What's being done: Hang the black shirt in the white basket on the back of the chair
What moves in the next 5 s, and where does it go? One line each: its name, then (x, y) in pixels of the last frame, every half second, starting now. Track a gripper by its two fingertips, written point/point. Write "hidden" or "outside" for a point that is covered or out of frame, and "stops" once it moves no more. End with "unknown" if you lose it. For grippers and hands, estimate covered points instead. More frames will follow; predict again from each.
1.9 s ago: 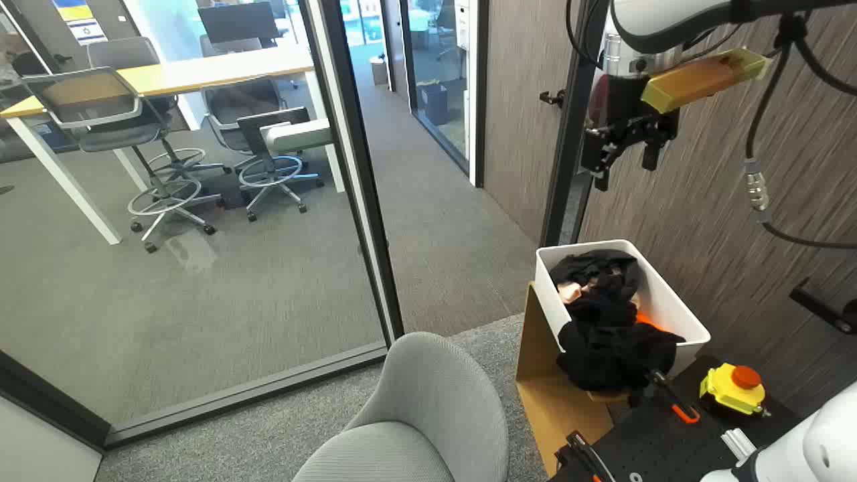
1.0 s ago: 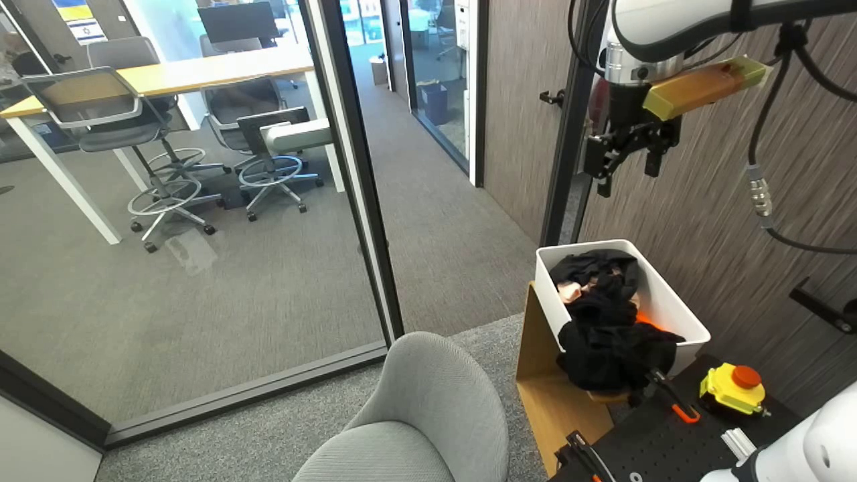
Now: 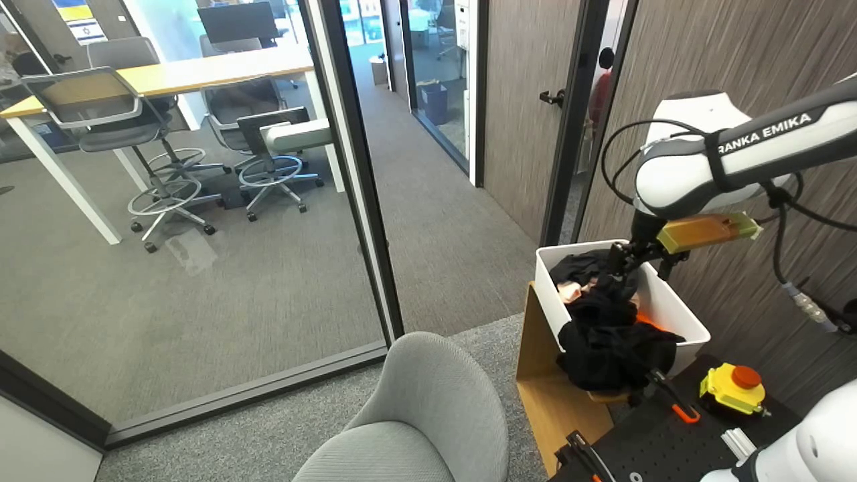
black shirt: (612, 347) (612, 347) (612, 347) (612, 347) (612, 347) (612, 347) (611, 344) (607, 338) (603, 331) (586, 318) (555, 305)
gripper: (659, 277)/(620, 287) (651, 309)/(614, 315) (647, 337)/(611, 339) (646, 342)/(610, 345) (646, 342)/(610, 344) (639, 344)/(614, 345) (627, 345)/(623, 345) (620, 343)/(616, 343) (601, 310)/(598, 311) (566, 262)/(563, 263) (517, 238)/(516, 240)

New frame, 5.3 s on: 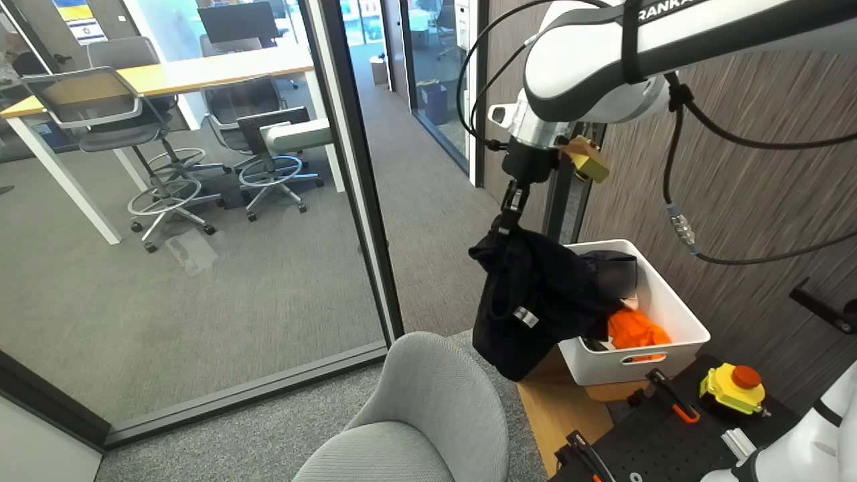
black shirt: (538, 297) (514, 299) (486, 309) (445, 327) (434, 349) (432, 371) (431, 387) (431, 387) (429, 393) stops
gripper: (500, 240)/(500, 243) (461, 244)/(461, 246) (413, 253)/(414, 255) (383, 245)/(384, 247) (389, 270)/(390, 272) (393, 329)/(393, 331) (402, 409)/(402, 411) (409, 413)/(409, 415) (410, 380)/(411, 389) (435, 327)/(435, 344) (480, 280)/(474, 300)

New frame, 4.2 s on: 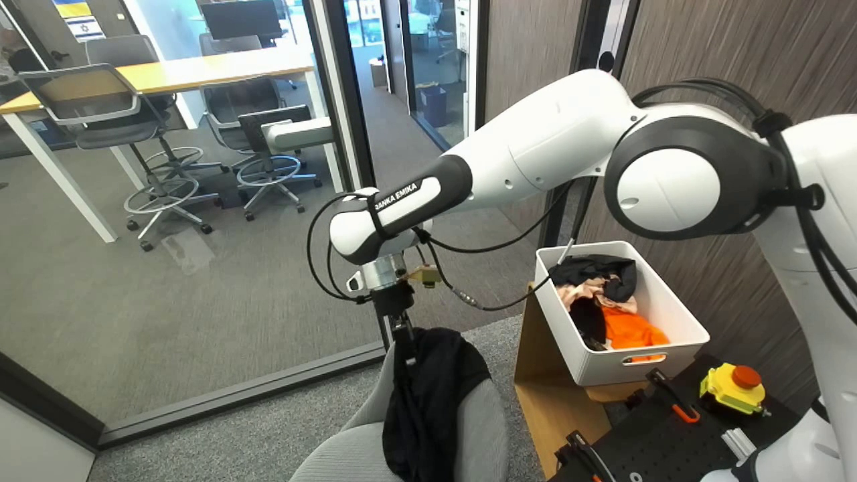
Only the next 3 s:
gripper: (416, 361)/(417, 374) (454, 305)/(452, 323) (500, 271)/(489, 291) (559, 255)/(537, 276) (638, 255)/(601, 272) (693, 255)/(640, 260) (701, 257)/(646, 260)

